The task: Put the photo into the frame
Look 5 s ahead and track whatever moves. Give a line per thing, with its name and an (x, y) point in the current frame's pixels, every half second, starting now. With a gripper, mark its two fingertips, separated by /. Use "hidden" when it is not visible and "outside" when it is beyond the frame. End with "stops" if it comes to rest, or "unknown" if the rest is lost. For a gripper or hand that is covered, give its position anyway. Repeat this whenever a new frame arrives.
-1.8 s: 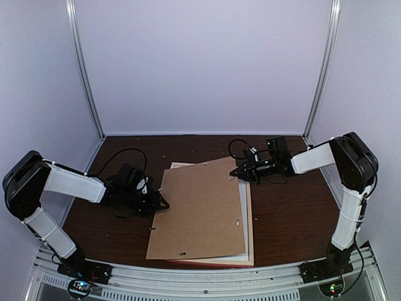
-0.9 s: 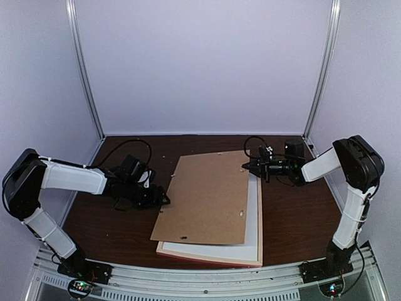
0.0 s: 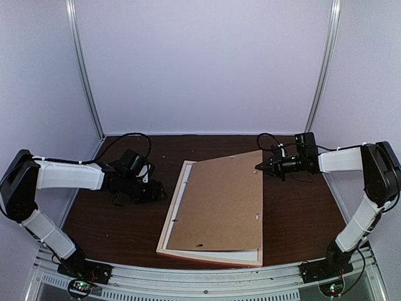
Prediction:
robot's left gripper: (153, 200)/(168, 197) (153, 197)/(169, 195) (153, 199)/(170, 196) (150, 197)/(170, 194) (146, 194)/(167, 193) (145, 194)/(166, 192) (145, 194)/(167, 192) (146, 194)/(167, 192) (146, 195)/(168, 193) (150, 196)/(171, 194) (164, 208)/(185, 209)

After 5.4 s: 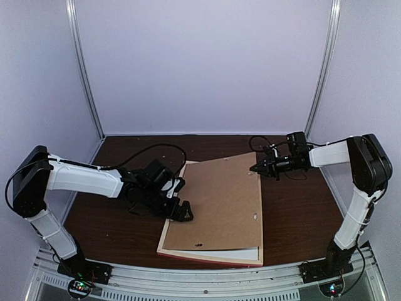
robot's left gripper: (172, 215)/(192, 218) (175, 215)/(194, 219) (174, 217)/(193, 222) (174, 220)/(191, 224) (174, 223)/(189, 227) (172, 231)/(187, 234) (171, 230)/(187, 234) (173, 192)/(190, 195) (185, 179)/(200, 187) (182, 179)/(197, 187) (180, 183)/(195, 188)

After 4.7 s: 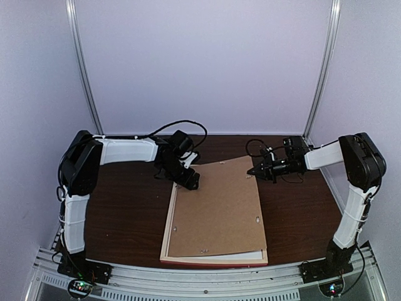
robot's left gripper: (181, 181)/(196, 188) (179, 184)/(195, 189) (179, 187)/(195, 190) (179, 192)/(195, 192) (171, 193)/(188, 194) (162, 199)/(180, 200) (166, 202)/(183, 202) (165, 203)/(182, 202) (162, 201)/(180, 201) (158, 200)/(177, 202) (158, 199)/(177, 201)
robot's right gripper: (248, 173)/(249, 173) (248, 173)/(249, 173) (248, 172)/(249, 173) (248, 172)/(248, 172) (248, 172)/(248, 172) (247, 174)/(247, 175) (246, 179)/(248, 181) (244, 181)/(250, 185) (243, 182)/(252, 186) (249, 180)/(260, 182) (251, 187)/(261, 188)

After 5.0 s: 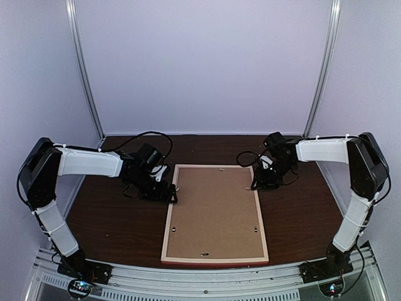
robot's left gripper: (158, 199)/(177, 201) (158, 199)/(177, 201) (159, 202)/(177, 203) (160, 202)/(178, 203) (159, 199)/(174, 201) (165, 200)/(175, 202) (168, 201)/(173, 202) (162, 203)/(166, 203) stops
robot's right gripper: (252, 188)/(261, 189) (256, 196)/(265, 196) (252, 201)/(261, 201) (250, 196)/(260, 196) (248, 196)/(257, 196) (247, 196)/(256, 196) (245, 196)/(254, 197) (237, 191)/(247, 193) (236, 185)/(246, 187) (235, 187)/(246, 187) (238, 189)/(247, 188)

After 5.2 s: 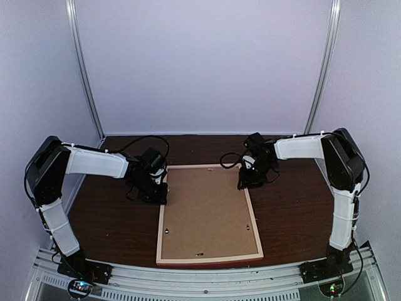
robot's right gripper: (238, 189)/(246, 188) (240, 188)/(247, 188) (242, 188)/(247, 188) (241, 188)/(248, 188) (242, 189)/(249, 187) (244, 191)/(250, 188) (246, 192)/(251, 189) (247, 192)/(252, 190) (247, 187)/(253, 185) (245, 188)/(252, 185) (249, 194)/(259, 191)

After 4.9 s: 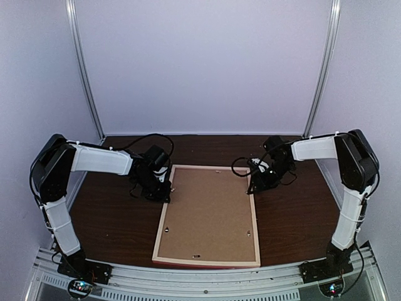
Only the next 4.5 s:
robot's right gripper: (249, 193)/(258, 190) (246, 196)/(255, 193) (246, 194)/(253, 192) (247, 194)/(253, 192) (247, 193)/(252, 192) (246, 190)/(252, 189) (244, 185)/(251, 185) (247, 193)/(256, 192) (246, 201)/(254, 201) (248, 190)/(257, 191)

